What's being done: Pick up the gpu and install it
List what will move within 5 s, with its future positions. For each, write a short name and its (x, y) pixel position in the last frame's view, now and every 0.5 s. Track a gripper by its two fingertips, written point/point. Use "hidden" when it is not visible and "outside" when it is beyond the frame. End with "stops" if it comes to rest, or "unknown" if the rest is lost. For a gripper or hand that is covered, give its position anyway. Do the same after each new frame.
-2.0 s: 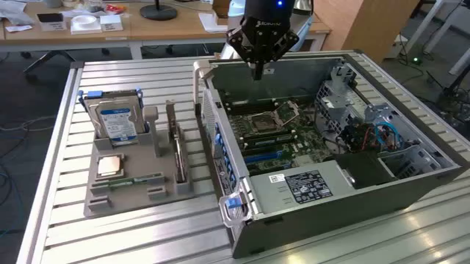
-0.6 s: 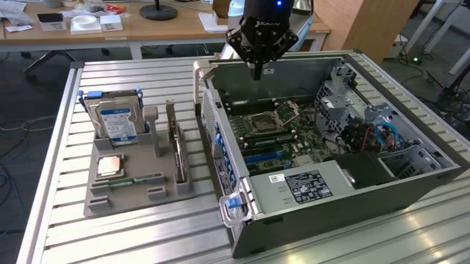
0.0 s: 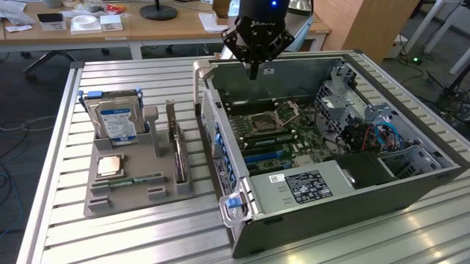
gripper: (252, 78)/(251, 78) (248, 78)/(248, 78) (245, 78)/(245, 78) (243, 78)/(242, 78) (240, 79)/(240, 79) (238, 79)/(238, 79) (236, 79)/(235, 79) (233, 79)/(232, 79) (230, 80)/(230, 80) (227, 80)/(227, 80) (225, 80)/(225, 80)

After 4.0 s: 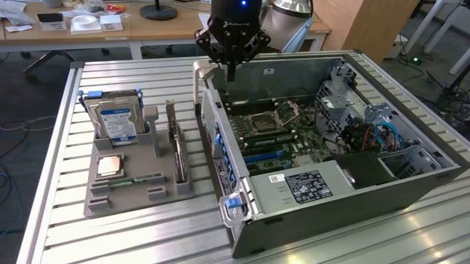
gripper: (230, 80)/(230, 80) (227, 80)/(227, 80) (225, 80)/(225, 80) (223, 80)/(222, 80) (222, 81)/(221, 81) (221, 81)/(221, 81) (220, 81)/(220, 81) (219, 81)/(218, 81) (217, 81)/(217, 81) stops

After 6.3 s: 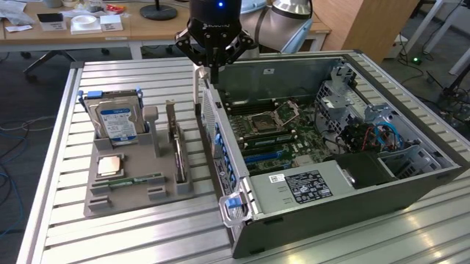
gripper: (214, 82)/(213, 82) (212, 82)/(212, 82) (206, 83)/(206, 83) (200, 84)/(200, 84) (195, 84)/(195, 84) (191, 85)/(191, 85) (189, 85)/(188, 85) (186, 86)/(185, 86) stops

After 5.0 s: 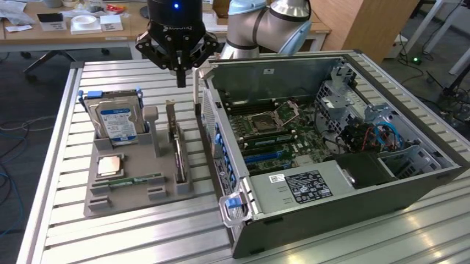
gripper: (182, 86)/(182, 86) (180, 86)/(180, 86) (180, 87)/(180, 87) (180, 87)/(180, 87) (180, 87)/(180, 87) (180, 87)/(180, 87) (180, 87)/(180, 88) (179, 89)/(179, 89) (176, 91)/(175, 91) stops

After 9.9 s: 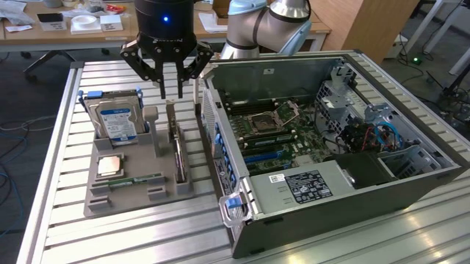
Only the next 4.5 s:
gripper: (180, 97)/(165, 97) (180, 97)/(165, 97) (180, 97)/(165, 98) (181, 101)/(166, 102) (181, 105)/(166, 105) (181, 108)/(167, 109) stops

